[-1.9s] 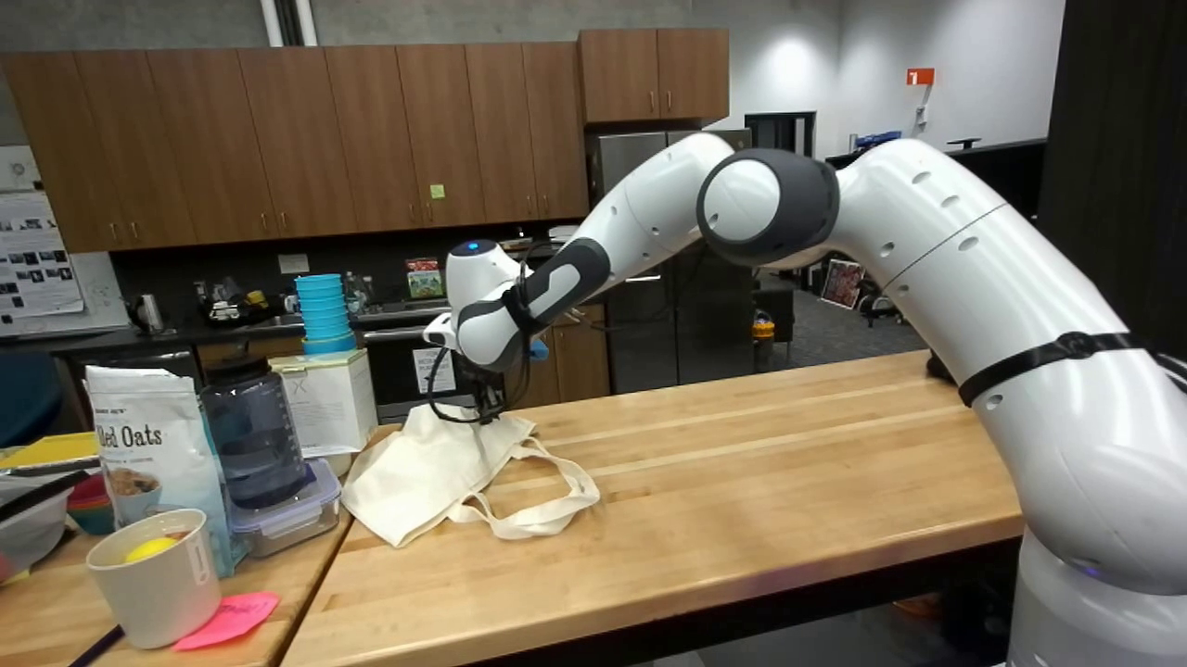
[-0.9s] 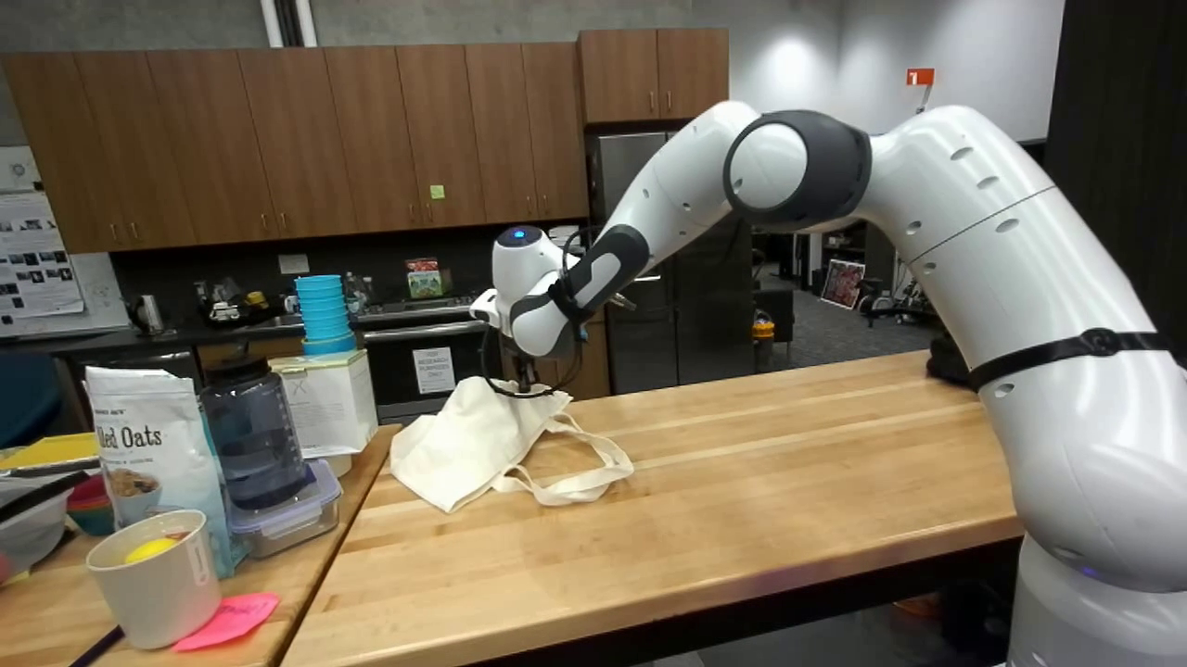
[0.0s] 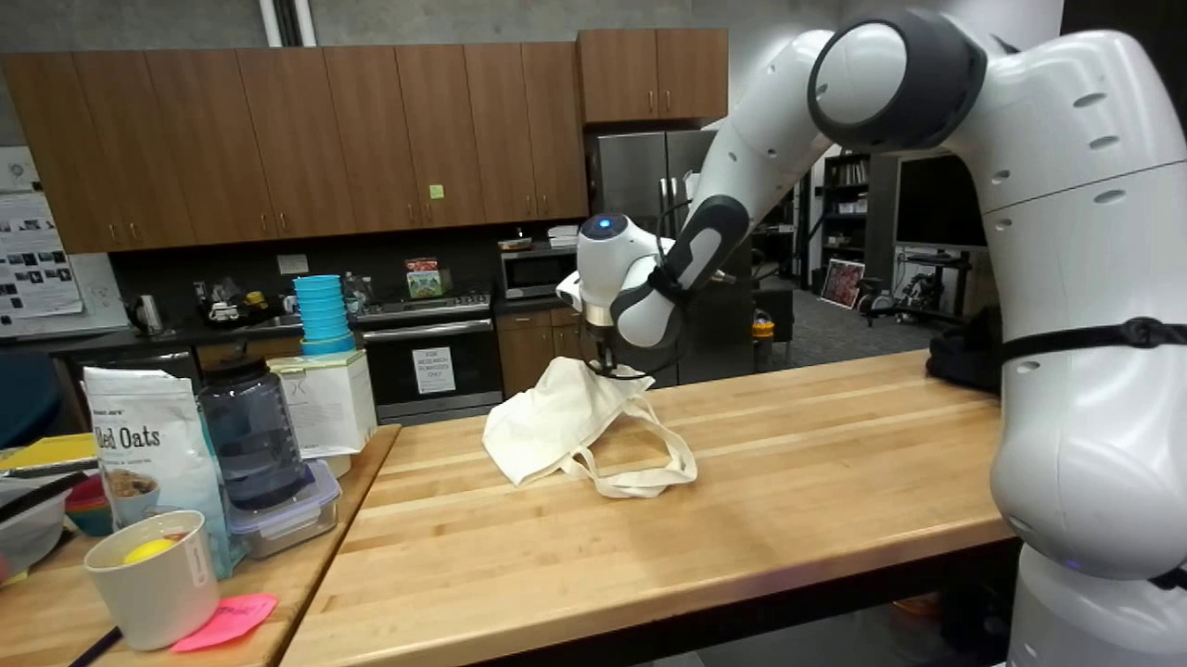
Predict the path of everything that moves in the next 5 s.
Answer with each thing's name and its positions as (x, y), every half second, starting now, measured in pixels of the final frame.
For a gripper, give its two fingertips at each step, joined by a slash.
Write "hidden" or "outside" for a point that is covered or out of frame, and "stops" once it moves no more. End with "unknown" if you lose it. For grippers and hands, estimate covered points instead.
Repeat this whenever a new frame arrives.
cream canvas tote bag: (575, 424) (621, 421) (671, 424) (705, 427) (738, 430) (764, 432) stops
gripper: (605, 370)/(605, 371) (652, 371)/(652, 372) (709, 379)/(709, 380) (769, 377)/(769, 379) (794, 384)/(794, 385) (809, 394)/(809, 396) (808, 394)/(808, 396) (808, 394)/(808, 396) (792, 341)/(792, 361) (769, 274)/(784, 310) (768, 277)/(784, 314)

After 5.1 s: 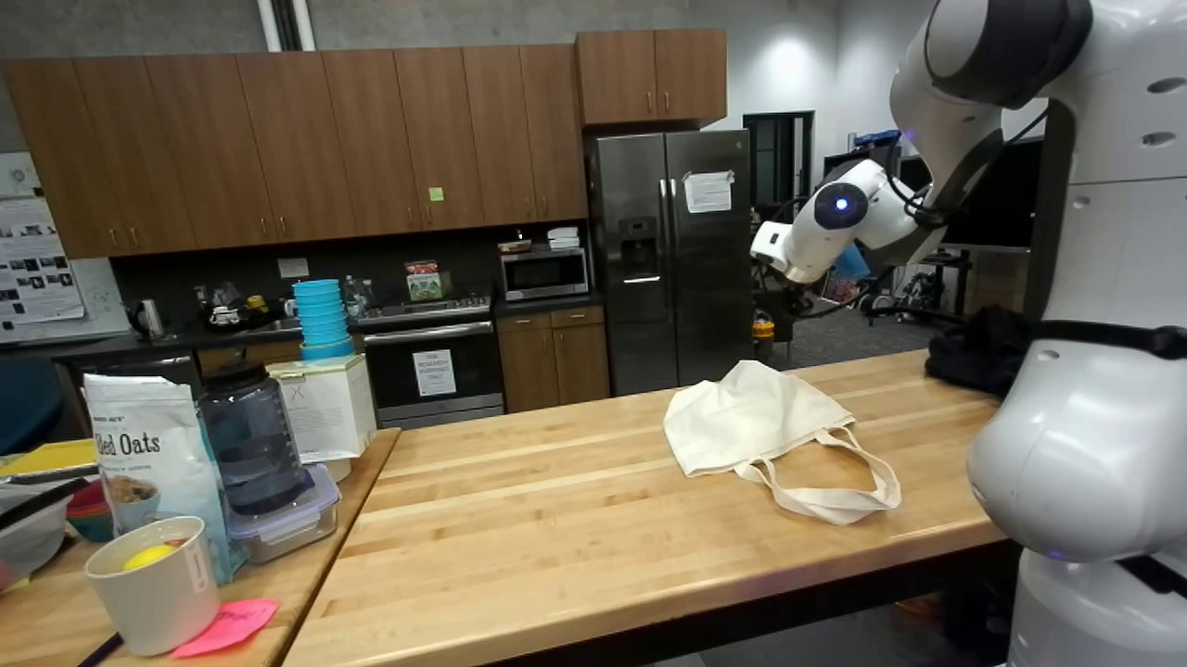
gripper: (767, 277)/(784, 314) (749, 273)/(761, 310) (741, 299)/(750, 337) (741, 299)/(750, 337) (738, 301)/(747, 339) (699, 316)/(702, 354) (714, 379)/(712, 414) (758, 394)/(751, 427) (750, 404)/(748, 418) (733, 375)/(733, 375) (724, 341)/(724, 341)

